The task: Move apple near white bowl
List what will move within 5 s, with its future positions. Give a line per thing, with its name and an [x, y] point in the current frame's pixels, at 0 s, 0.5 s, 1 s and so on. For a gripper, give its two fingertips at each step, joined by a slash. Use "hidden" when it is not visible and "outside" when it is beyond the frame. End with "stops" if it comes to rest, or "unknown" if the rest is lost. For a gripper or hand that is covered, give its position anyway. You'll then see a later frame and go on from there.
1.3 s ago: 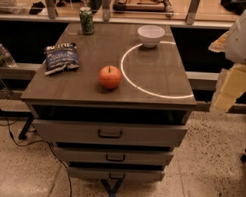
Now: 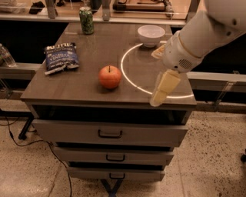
red apple: [110, 77] [110, 77] [110, 77] [113, 73] [115, 69] [121, 63] [143, 43] [157, 35] [171, 33] [174, 37] [171, 41]
robot gripper: [154, 104]/[153, 55] [124, 97]/[127, 56] [105, 92]/[109, 63] [107, 85]/[111, 59] [109, 79]/[113, 56] [114, 71]/[118, 50] [138, 53]/[141, 31] [150, 44]/[154, 24] [163, 40]/[168, 23] [165, 43]/[170, 28] [163, 47]/[169, 33]

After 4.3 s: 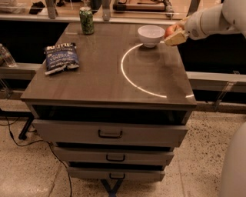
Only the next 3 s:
red apple: [175, 35] [172, 40] [169, 42] [166, 43] [164, 44] stops
robot gripper: [166, 42]/[171, 26] [164, 46]/[169, 31] [161, 47]/[166, 34] [157, 49]/[164, 34] [153, 54]/[164, 33] [166, 51]/[181, 26] [181, 43]/[198, 21]

